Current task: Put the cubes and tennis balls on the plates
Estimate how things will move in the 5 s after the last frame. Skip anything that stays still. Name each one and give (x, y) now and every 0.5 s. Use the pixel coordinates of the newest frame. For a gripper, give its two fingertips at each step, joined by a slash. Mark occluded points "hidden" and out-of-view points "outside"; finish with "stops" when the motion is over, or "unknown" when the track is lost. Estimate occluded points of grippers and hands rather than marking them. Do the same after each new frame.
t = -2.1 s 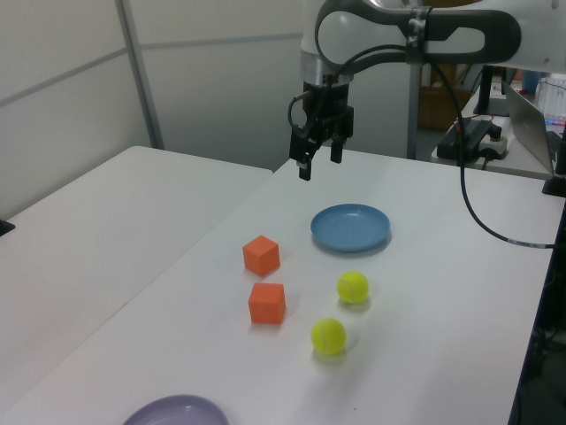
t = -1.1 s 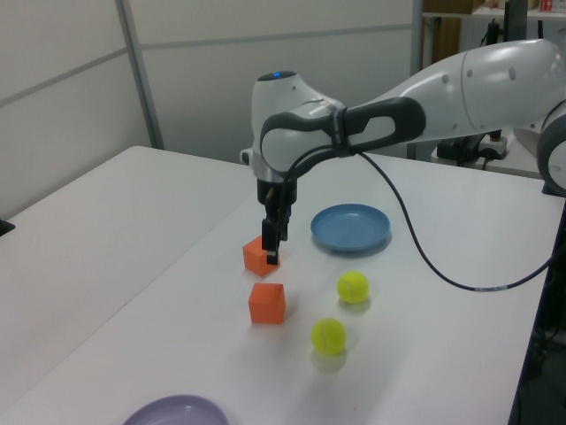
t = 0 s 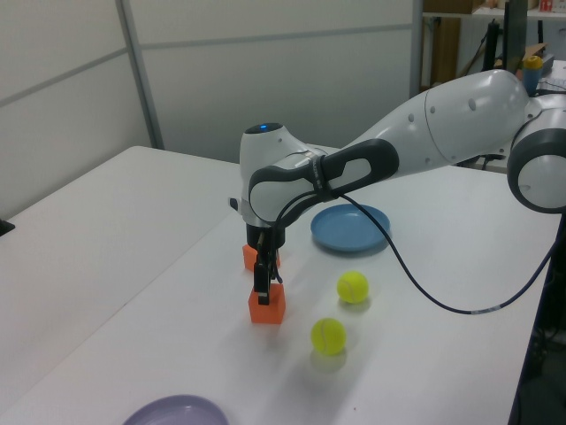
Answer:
orange cube: (267, 303) (267, 303) (269, 285) (280, 251) (330, 205) (334, 221) (340, 225) stops
gripper: (272, 278)/(265, 302) (275, 288)/(269, 313) (275, 300)/(270, 318) (286, 246)/(280, 261) (344, 201)/(334, 215) (345, 218)/(335, 231) (349, 219)/(339, 233) (346, 195)/(330, 215) (296, 202)/(279, 219) (275, 232)/(250, 245) (272, 239)/(248, 252)

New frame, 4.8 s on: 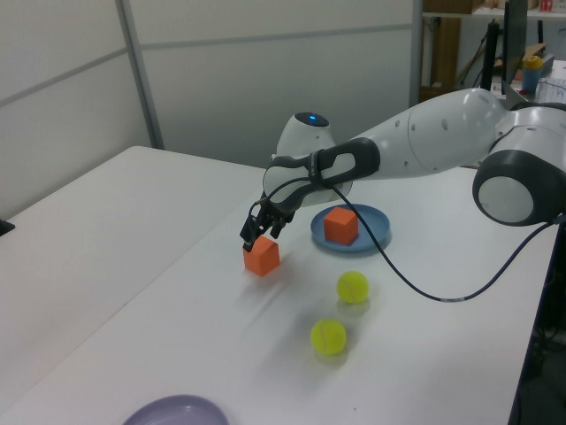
orange cube: (261, 256) (262, 257) (256, 255) (282, 197) (325, 200) (346, 197) (347, 201) (348, 203) (348, 203) hidden hidden
gripper: (275, 236)/(250, 249) (271, 247)/(247, 260) (264, 247)/(247, 257) (288, 193)/(272, 202) (331, 195)/(315, 205) (352, 190)/(336, 200) (353, 194)/(335, 205) (354, 178)/(330, 192) (334, 214)/(316, 231) (345, 270)/(331, 293) (359, 268)/(346, 292)

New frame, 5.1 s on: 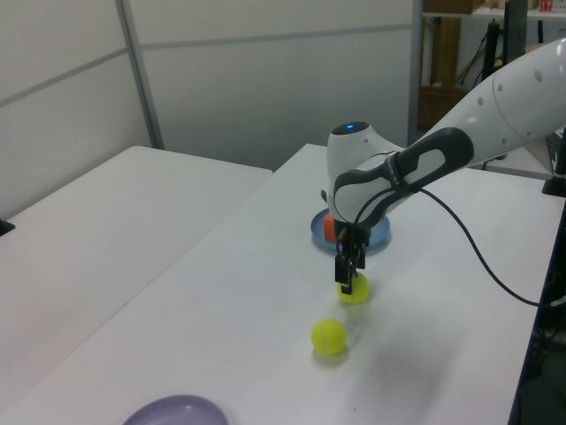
yellow tennis ball: (353, 287) (356, 283) (305, 266) (253, 290) (207, 372) (202, 412) (202, 423) (208, 423) stops
gripper: (361, 268)/(348, 292) (363, 273)/(354, 290) (334, 243)/(325, 260) (256, 279)/(245, 300) (216, 349)/(205, 379) (208, 397)/outside (206, 411)/outside (203, 381)/outside (276, 285)/(256, 315) (324, 296)/(305, 325) (339, 294)/(321, 322)

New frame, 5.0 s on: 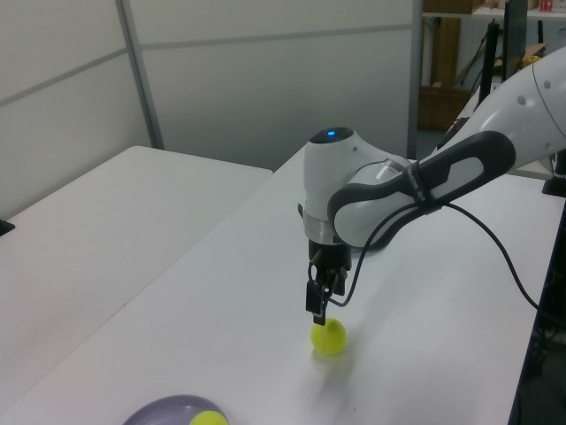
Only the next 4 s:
yellow tennis ball: (328, 336) (328, 336) (328, 336) (301, 314) (237, 316) (195, 377) (184, 412) (166, 417) (159, 413)
gripper: (339, 294)/(321, 322) (344, 306)/(326, 335) (339, 324)/(322, 353) (317, 318)/(304, 339) (243, 301)/(226, 321) (202, 374)/(184, 401) (188, 405)/outside (186, 393)/outside (251, 263)/(224, 294)

